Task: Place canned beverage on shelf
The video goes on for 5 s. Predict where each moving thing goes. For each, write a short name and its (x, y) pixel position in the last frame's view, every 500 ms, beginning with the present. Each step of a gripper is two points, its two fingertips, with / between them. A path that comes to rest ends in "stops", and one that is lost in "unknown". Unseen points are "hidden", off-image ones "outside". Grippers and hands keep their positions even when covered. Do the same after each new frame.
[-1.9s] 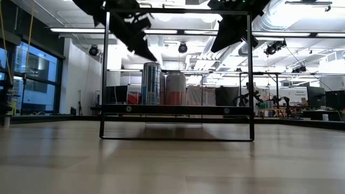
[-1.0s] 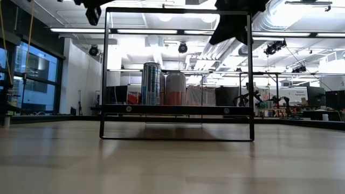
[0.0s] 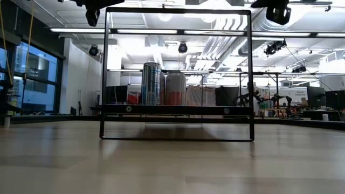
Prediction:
blue and silver Red Bull can: hidden hidden hidden hidden hidden hidden hidden (195, 9) (175, 8) (172, 6) (172, 6)
robot's left gripper: (126, 0)/(126, 0) (126, 3)/(126, 3) (126, 3)/(126, 3) (126, 2)/(126, 2) (126, 4)/(126, 4) (126, 5)/(126, 5) outside outside outside outside (156, 1)/outside
robot's right gripper: outside/(251, 8) outside/(265, 18) outside outside outside outside (293, 1)/(308, 11) outside/(230, 5) outside/(192, 2) stops

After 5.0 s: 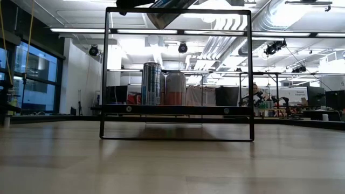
blue and silver Red Bull can: (172, 6) (171, 5) (171, 5) (171, 5) (171, 5) (164, 2) (167, 3) (159, 13) (150, 23) (154, 25) (177, 29)
robot's left gripper: (156, 1)/outside (156, 1)/outside (156, 1)/outside (156, 2)/outside (155, 4)/outside (161, 15)/outside (174, 11)/outside (172, 11)/(172, 1) (151, 31)/(152, 26) (156, 34)/(160, 25) (180, 37)/(186, 29)
robot's right gripper: outside/(190, 1) outside/(190, 0) outside/(190, 0) outside/(190, 0) outside outside outside outside outside/(207, 1) (195, 1)/(203, 26) (184, 7)/(192, 30)

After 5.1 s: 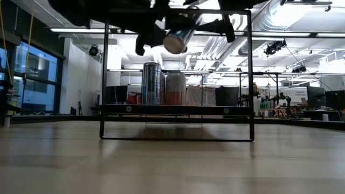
blue and silver Red Bull can: (182, 30) (187, 29) (192, 29) (186, 46) (181, 63) (175, 79) (176, 82) stops
robot's left gripper: (183, 39)/(188, 31) (186, 39)/(194, 29) (185, 42)/(195, 26) (146, 15)/outside outside outside outside outside outside outside outside
robot's right gripper: (184, 6)/(192, 29) (185, 11)/(191, 28) (189, 12)/(195, 28) (218, 28)/(226, 40) (188, 45)/(201, 50) (165, 66)/(179, 68) (166, 69)/(181, 71) (163, 69)/(181, 72) (165, 52)/(180, 54) (174, 37)/(177, 44) (173, 58)/(173, 63)

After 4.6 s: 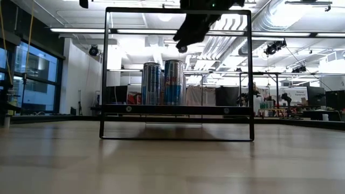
robot's right gripper: (175, 42)/(177, 49) (172, 60)/(172, 65) (171, 68)/(171, 71) (175, 66)/(181, 69) (170, 68)/(182, 71) (169, 67)/(180, 67) (164, 71)/(177, 72) (160, 65)/(176, 66) (184, 57)/(188, 59) (182, 55)/(184, 65) (180, 54)/(184, 61)

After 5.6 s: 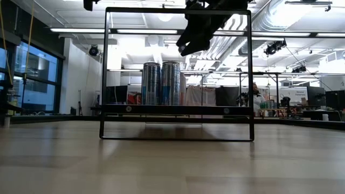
robot's right gripper: (177, 46)/(182, 55) (175, 46)/(180, 55) (173, 54)/(178, 60) (167, 59)/(172, 65) (168, 58)/(172, 66) (167, 57)/(170, 64) (166, 67)/(170, 72) (168, 62)/(173, 67) (168, 65)/(175, 68) (164, 67)/(172, 70) (161, 65)/(173, 70)

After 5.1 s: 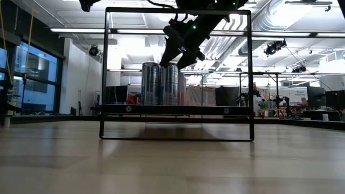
robot's right gripper: (162, 65)/(174, 70) (201, 60)/(206, 63) (245, 62)/(251, 72) outside/(224, 7) outside/(224, 8) outside/(257, 18) outside outside outside outside outside

